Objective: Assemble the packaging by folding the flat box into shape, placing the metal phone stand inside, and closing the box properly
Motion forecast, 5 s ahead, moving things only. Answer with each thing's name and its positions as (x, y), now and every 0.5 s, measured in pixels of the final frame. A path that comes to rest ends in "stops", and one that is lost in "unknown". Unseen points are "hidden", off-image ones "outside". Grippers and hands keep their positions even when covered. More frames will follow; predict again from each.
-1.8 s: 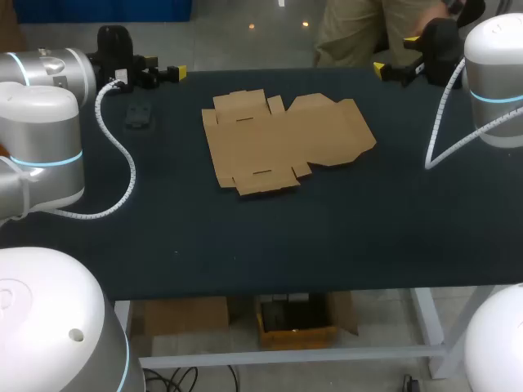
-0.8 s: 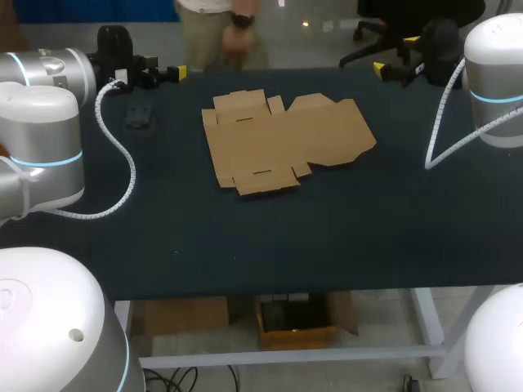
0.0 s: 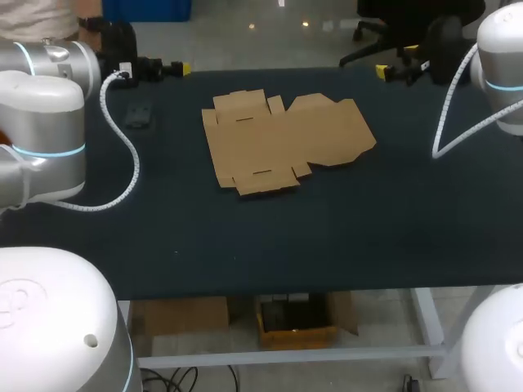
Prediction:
robot's left gripper: (169, 64) (168, 75) (167, 91) (165, 96) (172, 99) (175, 108) (173, 112) (173, 114) (172, 115) (170, 116) (168, 118)
robot's right gripper: (397, 60) (405, 73) (408, 93) (406, 94) (407, 104) (400, 113) (389, 120) (380, 126) (372, 130) (365, 134) (365, 138)

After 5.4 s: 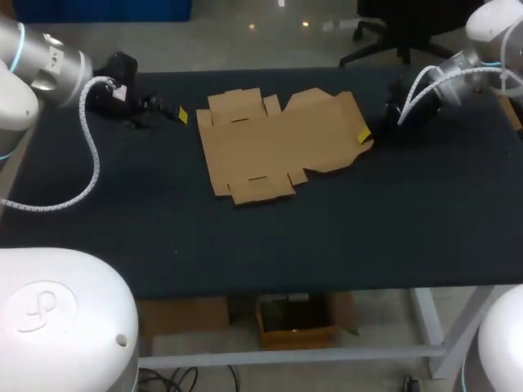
flat brown cardboard box: (275, 142) (277, 145) (276, 148) (278, 166) (279, 180) (278, 183) stops
robot's left gripper: (167, 119) (168, 118) (171, 115) (171, 116) (171, 120) (169, 121) (169, 121) (168, 115) (172, 108) (173, 107) (179, 120)
robot's right gripper: (365, 140) (367, 135) (366, 129) (370, 136) (372, 151) (380, 143) (393, 142) (396, 141) (392, 135) (387, 145) (388, 154)

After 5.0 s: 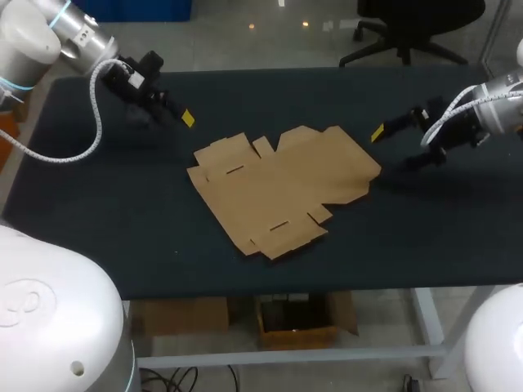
flat brown cardboard box: (278, 185) (278, 185) (278, 185) (278, 185) (277, 184) (277, 180) (275, 173) (272, 165) stops
robot's left gripper: (179, 120) (192, 135) (199, 140) (201, 143) (206, 148) (203, 141) (194, 142) (189, 143) (183, 144) (178, 134) (181, 127)
robot's right gripper: (388, 154) (388, 157) (388, 161) (391, 164) (391, 165) (392, 166) (390, 165) (387, 163) (387, 163) (388, 165) (390, 165)

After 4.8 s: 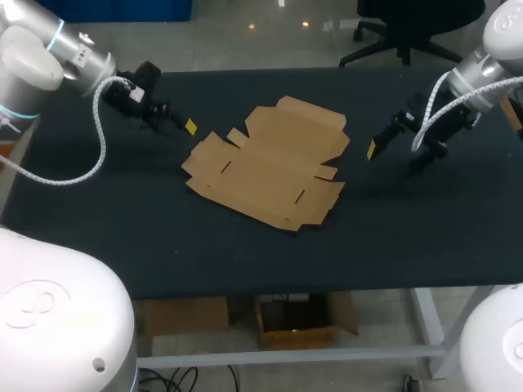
robot's left gripper: (180, 128) (182, 130) (187, 138) (194, 147) (197, 151) (200, 162) (197, 169) (194, 177) (181, 171) (180, 156) (185, 156)
robot's right gripper: (390, 165) (384, 165) (387, 174) (388, 181) (390, 183) (391, 182) (391, 176) (387, 171) (385, 169) stops

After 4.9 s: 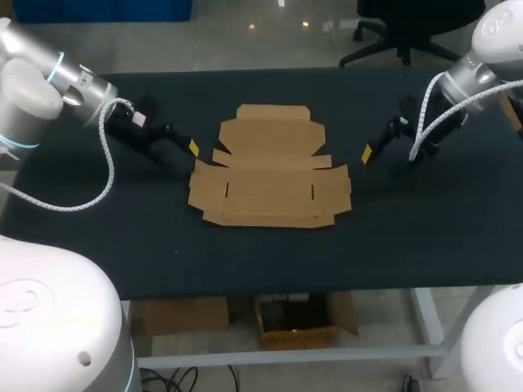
flat brown cardboard box: (271, 170) (271, 170) (272, 171) (273, 179) (274, 188) (275, 190) stops
robot's left gripper: (182, 155) (192, 161) (197, 172) (198, 178) (199, 191) (200, 197) (189, 183) (165, 151) (165, 133) (173, 141) (175, 142)
robot's right gripper: (383, 166) (382, 164) (379, 167) (378, 169) (375, 168) (375, 169) (375, 167) (375, 164) (375, 155) (371, 150) (374, 149)

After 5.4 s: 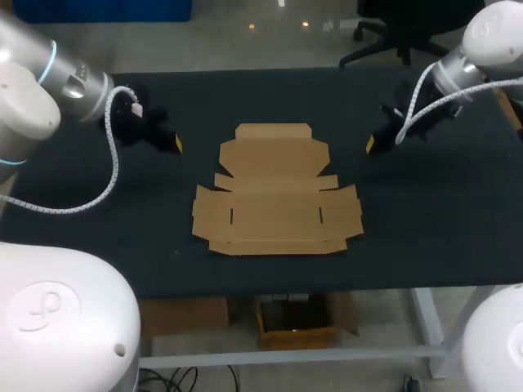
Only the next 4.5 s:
robot's left gripper: (175, 145) (183, 157) (188, 163) (195, 168) (203, 172) (204, 173) (206, 175) (208, 178) (211, 181) (211, 181)
robot's right gripper: (374, 150) (366, 163) (360, 170) (355, 172) (351, 175) (351, 178) (347, 178) (346, 178) (344, 179) (340, 180)

